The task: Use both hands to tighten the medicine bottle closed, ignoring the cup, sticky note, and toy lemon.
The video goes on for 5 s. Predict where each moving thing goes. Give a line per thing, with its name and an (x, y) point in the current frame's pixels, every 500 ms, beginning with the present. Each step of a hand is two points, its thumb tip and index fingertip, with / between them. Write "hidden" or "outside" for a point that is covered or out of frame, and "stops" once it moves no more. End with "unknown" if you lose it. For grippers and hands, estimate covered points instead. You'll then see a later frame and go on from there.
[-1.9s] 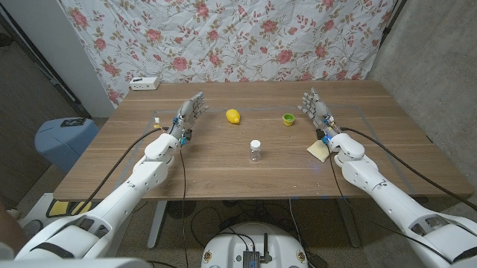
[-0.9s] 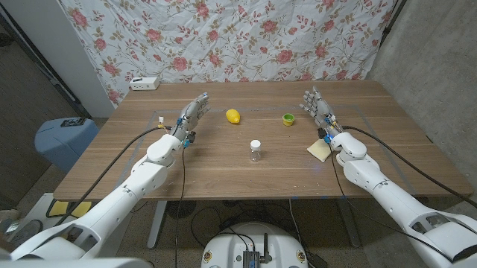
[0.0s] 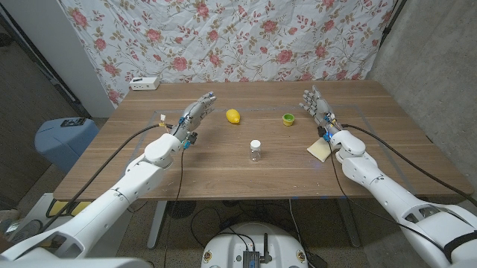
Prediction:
left hand: (215, 98)/(212, 92) (220, 97)/(217, 91) (224, 97)/(222, 90) (229, 100)/(226, 91) (233, 104)/(230, 93) (236, 109)/(233, 96) (238, 113)/(235, 97) (239, 119)/(235, 98) (241, 125)/(237, 101) (246, 132)/(240, 104) (250, 138)/(242, 107)
right hand: (314, 86)/(305, 91) (314, 86)/(304, 91) (314, 86)/(305, 91) (316, 86)/(306, 91) (317, 86)/(308, 91) (317, 86)/(309, 91) (317, 87)/(310, 92) (318, 87)/(311, 92) (320, 88)/(313, 92) stops

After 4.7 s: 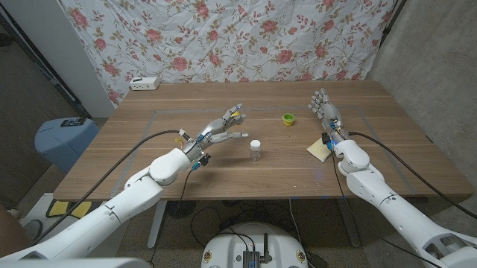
left hand: (248, 135)/(241, 105) (252, 140)/(243, 109) (254, 143)/(244, 112) (254, 145)/(244, 115) (255, 148)/(247, 118) (256, 150)/(248, 120) (257, 151)/(249, 122) (257, 153)/(250, 124) (258, 155)/(250, 126) stops
right hand: (323, 89)/(316, 92) (323, 90)/(316, 93) (324, 91)/(317, 94) (325, 91)/(318, 95) (326, 92)/(319, 96) (327, 93)/(321, 97) (329, 95)/(322, 98) stops

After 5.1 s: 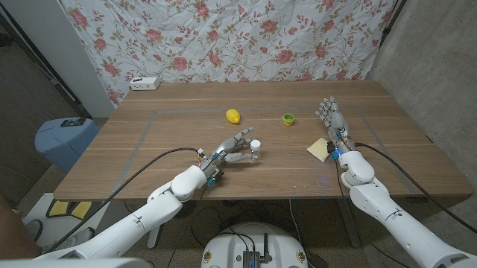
clear medicine bottle with white cap: (256, 150) (256, 150) (256, 150) (255, 149) (254, 148) (255, 145) (256, 142) (258, 138) (261, 133) (265, 129) (269, 126)
left hand: (259, 156)/(253, 129) (258, 156)/(254, 130) (258, 156)/(255, 132) (258, 155)/(254, 132) (257, 153)/(253, 131) (257, 151)/(253, 129) (258, 147)/(255, 125) (261, 143)/(257, 121) (264, 138)/(260, 117) (268, 135)/(263, 114) (272, 132)/(268, 112)
right hand: (332, 96)/(325, 99) (332, 97)/(326, 100) (333, 97)/(326, 100) (333, 98)/(326, 100) (332, 98)/(325, 100) (331, 98)/(324, 100) (330, 98)/(324, 100) (329, 97)/(322, 100) (327, 96)/(320, 99) (325, 94)/(318, 98) (322, 93)/(317, 97)

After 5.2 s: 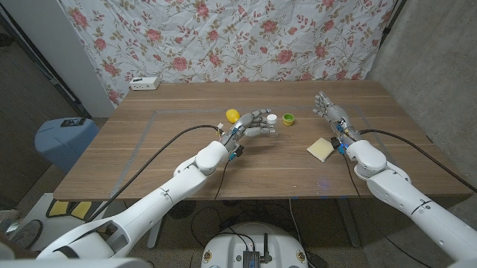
clear medicine bottle with white cap: (272, 126) (276, 124) (279, 123) (280, 123) stops
left hand: (275, 131)/(271, 111) (279, 129)/(275, 109) (282, 128)/(278, 108) (283, 127)/(280, 107) (283, 126)/(280, 105) (283, 124)/(280, 104) (283, 123)/(280, 103) (284, 122)/(281, 103) (284, 123)/(282, 103) stops
right hand: (320, 92)/(316, 96) (315, 92)/(315, 95) (310, 93)/(312, 93) (303, 94)/(308, 90) (295, 96)/(304, 87) (290, 101)/(299, 89) (286, 103)/(294, 92) (283, 106)/(291, 95) (281, 109)/(288, 97) (279, 112)/(286, 100) (278, 114)/(285, 101)

